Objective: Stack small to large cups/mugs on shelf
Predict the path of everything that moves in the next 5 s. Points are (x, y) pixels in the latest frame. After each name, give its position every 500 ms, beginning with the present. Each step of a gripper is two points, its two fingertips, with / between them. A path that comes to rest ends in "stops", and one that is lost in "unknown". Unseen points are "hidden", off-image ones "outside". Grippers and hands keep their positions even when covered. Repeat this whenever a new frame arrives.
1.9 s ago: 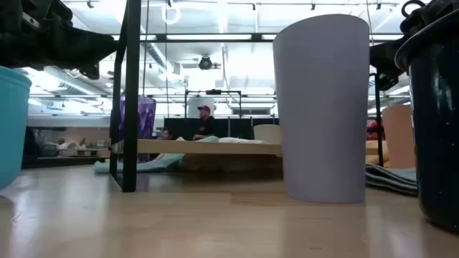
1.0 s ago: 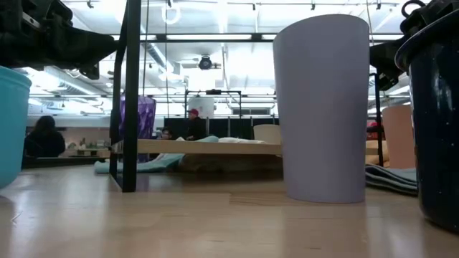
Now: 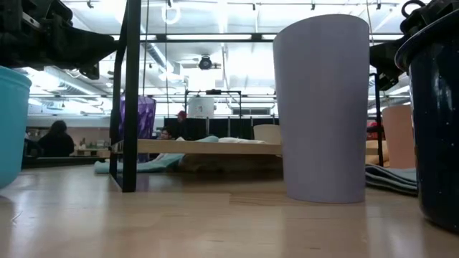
robot's left gripper: (119, 47)/(114, 43) (119, 47)/(114, 42) (119, 47)/(114, 42) (119, 47)/(114, 42) (119, 47)/(114, 42) (119, 45)/(114, 39) outside outside outside outside outside

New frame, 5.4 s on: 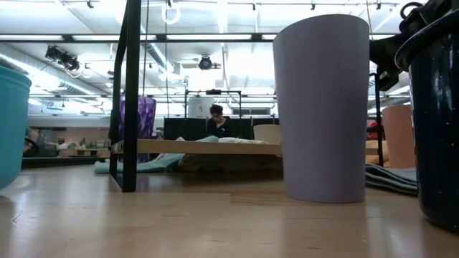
robot's left gripper: outside outside outside outside outside (191, 45)/(192, 43) (149, 65)/(151, 64) (151, 72)/(151, 71) (139, 86)/(139, 86) (138, 97)/(142, 96) (138, 98)/(143, 96)
robot's right gripper: (361, 49)/(358, 52) outside outside outside outside outside outside outside outside outside outside

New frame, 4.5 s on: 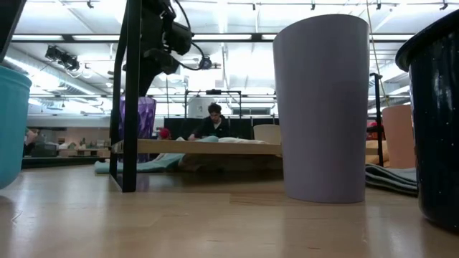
robot's left gripper: (138, 97)/(142, 96) (138, 98)/(143, 96) (144, 99)/(148, 97) (147, 99)/(150, 98) (151, 100)/(155, 98) (153, 100)/(156, 98) (153, 100)/(156, 98) (149, 104)/(151, 101) (149, 107)/(150, 103) (148, 114)/(149, 111) (146, 116)/(146, 115)

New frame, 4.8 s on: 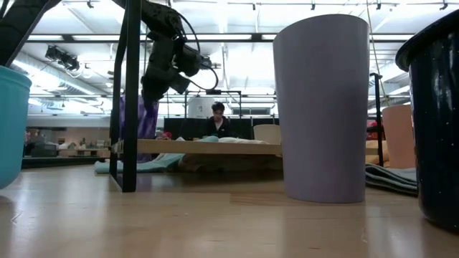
translucent purple faceted cup: (139, 129) (136, 128) (141, 122) (178, 89) (216, 44) (236, 47) (265, 48) (254, 53) (236, 59) (236, 50) (247, 58)
robot's left gripper: (147, 116)/(147, 115) (145, 114)/(145, 114) (134, 108)/(134, 108) (173, 72)/(173, 72) (203, 32)/(203, 32) (217, 45)/(218, 45) (240, 44)/(241, 44) (236, 50)/(237, 50) (215, 47)/(215, 46) (216, 42)/(216, 41) (215, 54)/(215, 54)

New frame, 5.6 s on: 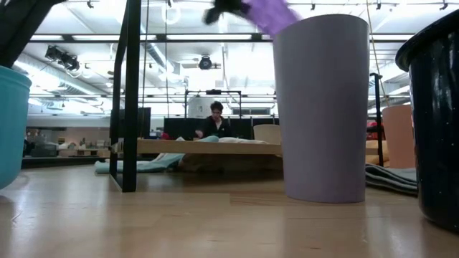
translucent purple faceted cup: (282, 20) (195, 10) (177, 40) (167, 59) (169, 66) (170, 73) (170, 82) (169, 85) (169, 85) stops
robot's left gripper: (245, 17)/(246, 17) outside (160, 40)/(160, 39) (161, 47)/(161, 47) (162, 55)/(162, 55) (163, 61)/(163, 61) (165, 73)/(165, 72) stops

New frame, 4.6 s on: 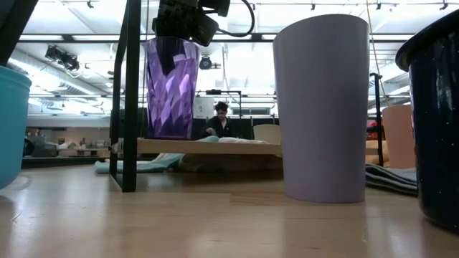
robot's left gripper: (164, 74)/(165, 71) (164, 75)/(166, 70) (163, 76)/(166, 67) (174, 67)/(178, 55) (232, 9)/outside outside outside outside outside outside (241, 3)/outside

